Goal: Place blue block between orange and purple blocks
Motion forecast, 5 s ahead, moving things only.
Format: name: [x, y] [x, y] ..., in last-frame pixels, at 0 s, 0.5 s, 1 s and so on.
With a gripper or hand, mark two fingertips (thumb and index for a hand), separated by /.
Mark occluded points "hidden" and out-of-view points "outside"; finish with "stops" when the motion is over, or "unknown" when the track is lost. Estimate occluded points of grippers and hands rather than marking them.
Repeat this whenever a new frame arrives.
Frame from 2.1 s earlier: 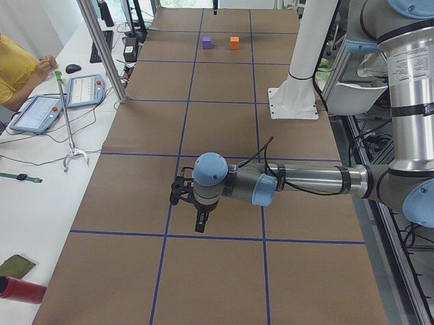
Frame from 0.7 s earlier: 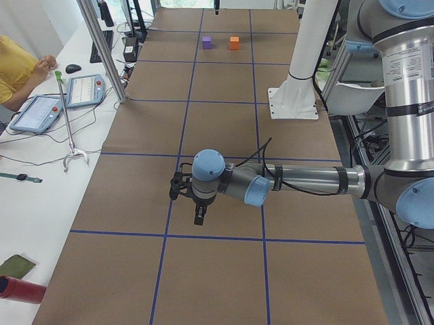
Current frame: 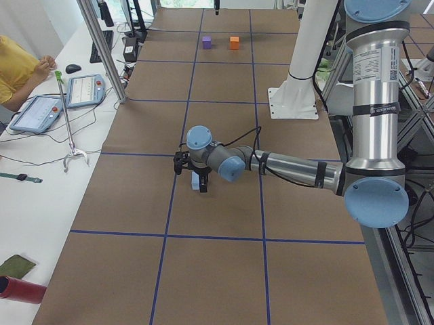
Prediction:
light blue block: [198, 181] [198, 181] [198, 181] [200, 169] [208, 132] [216, 95] [217, 88] [218, 85] [218, 85] [218, 85] hidden
robot's left gripper: [205, 190]/[206, 171] [204, 186]/[205, 169] [202, 189]/[203, 172] [199, 182]/[200, 171] [197, 141]/[199, 131] [216, 102]/[218, 94] [219, 87]/[220, 81] [220, 89]/[221, 83] [218, 87]/[219, 78] [214, 83]/[215, 73] [215, 98]/[216, 87]
robot's right gripper: [217, 12]/[217, 7] [217, 13]/[217, 8] [217, 13]/[217, 8] [217, 13]/[216, 8] [217, 13]/[216, 8] [217, 13]/[216, 8] [217, 13]/[216, 8] [217, 13]/[216, 8] [216, 13]/[215, 8] [213, 15]/[211, 11] [211, 33]/[211, 29]

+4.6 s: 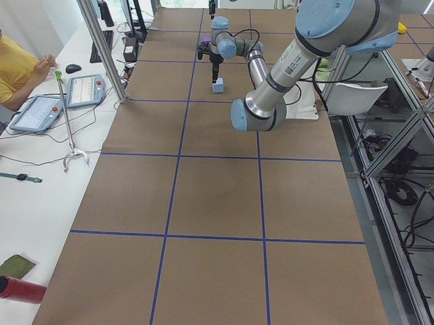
robot's left gripper: [215, 83]/[216, 73] [214, 101]/[215, 89] [210, 114]/[213, 102] [212, 117]/[215, 105] stops
robot's right gripper: [213, 17]/[211, 12] [211, 37]/[211, 33] [218, 68]/[219, 63] [221, 77]/[221, 71] [218, 81]/[218, 73] [218, 83]/[216, 76] [218, 84]/[217, 77] [218, 82]/[215, 75] [218, 85]/[216, 77] [218, 87]/[214, 79] [217, 89]/[213, 80]

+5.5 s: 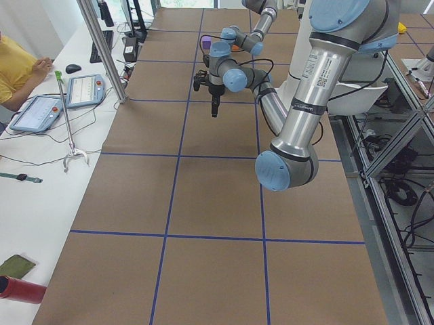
hand on the left: [46, 60]/[51, 66] [46, 59]/[51, 64] [44, 58]/[50, 62] [43, 56]/[49, 58] [27, 46]/[30, 46] [11, 36]/[12, 34] [1, 30]/[0, 27] stops
robot's right gripper: [215, 86]/[212, 81] [214, 66]/[213, 60] [218, 41]/[218, 36] [221, 36]/[222, 32] [222, 39]/[222, 34] [220, 40]/[220, 35] [219, 41]/[219, 36] stops

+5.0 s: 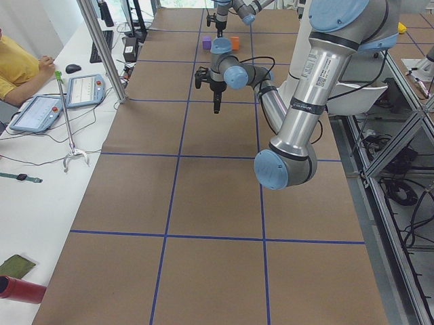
hand on the left: [1, 31]/[0, 28] [1, 31]/[0, 28] [1, 32]/[0, 28] [2, 31]/[0, 27] [3, 30]/[0, 26] [5, 29]/[1, 24] [4, 26]/[1, 20] [4, 26]/[1, 19] [4, 26]/[1, 19] [7, 28]/[4, 21] [23, 41]/[24, 37]
robot's left gripper: [217, 113]/[217, 100] [217, 113]/[218, 100] [217, 112]/[218, 99] [212, 117]/[214, 104] [196, 144]/[203, 128] [179, 201]/[189, 180] [183, 228]/[193, 204] [189, 233]/[198, 209] [188, 228]/[198, 204] [187, 230]/[196, 205] [190, 235]/[195, 210]
robot's right gripper: [219, 43]/[219, 38] [219, 44]/[219, 37] [218, 41]/[217, 34] [213, 26]/[213, 21] [211, 9]/[212, 5] [214, 3]/outside [219, 2]/outside [220, 5]/[220, 0] [220, 7]/[219, 2] stops

